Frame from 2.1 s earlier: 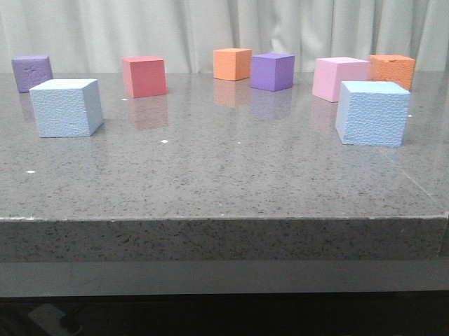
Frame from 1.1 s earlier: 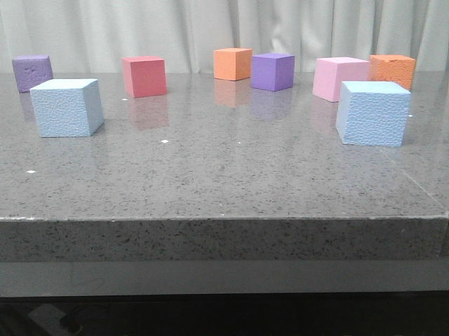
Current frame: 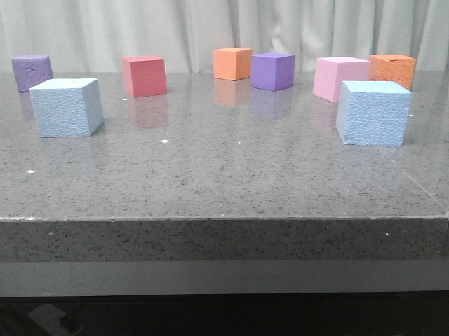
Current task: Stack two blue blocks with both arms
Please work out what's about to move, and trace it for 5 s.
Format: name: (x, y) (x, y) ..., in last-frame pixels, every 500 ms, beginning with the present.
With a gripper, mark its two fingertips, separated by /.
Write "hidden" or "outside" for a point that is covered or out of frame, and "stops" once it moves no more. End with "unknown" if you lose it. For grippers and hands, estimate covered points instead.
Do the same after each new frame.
light blue foam block: (373, 113) (373, 113) (373, 113) (373, 113) (373, 113) (373, 113) (373, 113) (373, 113) (372, 113) (344, 93) (286, 71)
robot's right gripper: outside outside outside outside outside (407, 26)/outside (349, 50)/(405, 54) (339, 94)/(391, 95) (340, 116)/(384, 116) (335, 104)/(379, 105) (231, 68)/(272, 72)

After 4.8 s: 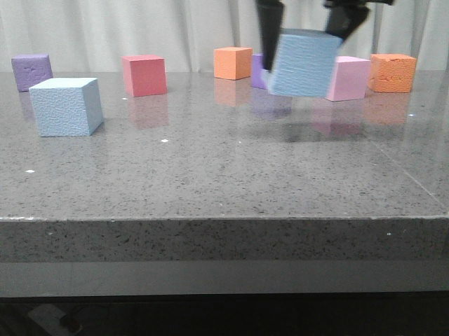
light blue foam block: (302, 62) (262, 84) (237, 98) (231, 108) stops
robot's right gripper: (271, 64)/(314, 67) (214, 100)/(253, 102) (213, 99)/(253, 101) (205, 99)/(250, 103) (203, 73)/(252, 80) outside outside outside outside stops

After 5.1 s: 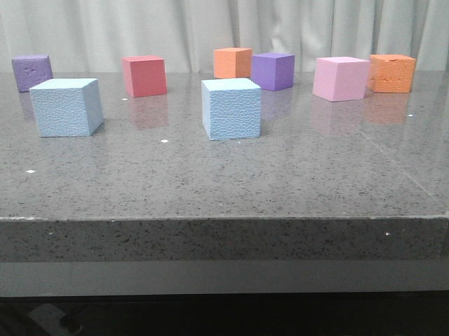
light blue foam block: (67, 107) (67, 107) (67, 107) (67, 107) (74, 90) (93, 46) (197, 8) (227, 44) (228, 55) stops
robot's left gripper: outside outside (1, 34)/(58, 28) (26, 77)/(79, 73) (33, 77)/(71, 73) (52, 19)/(87, 17) outside outside (222, 1)/(231, 16) outside/(232, 14) outside/(234, 16)

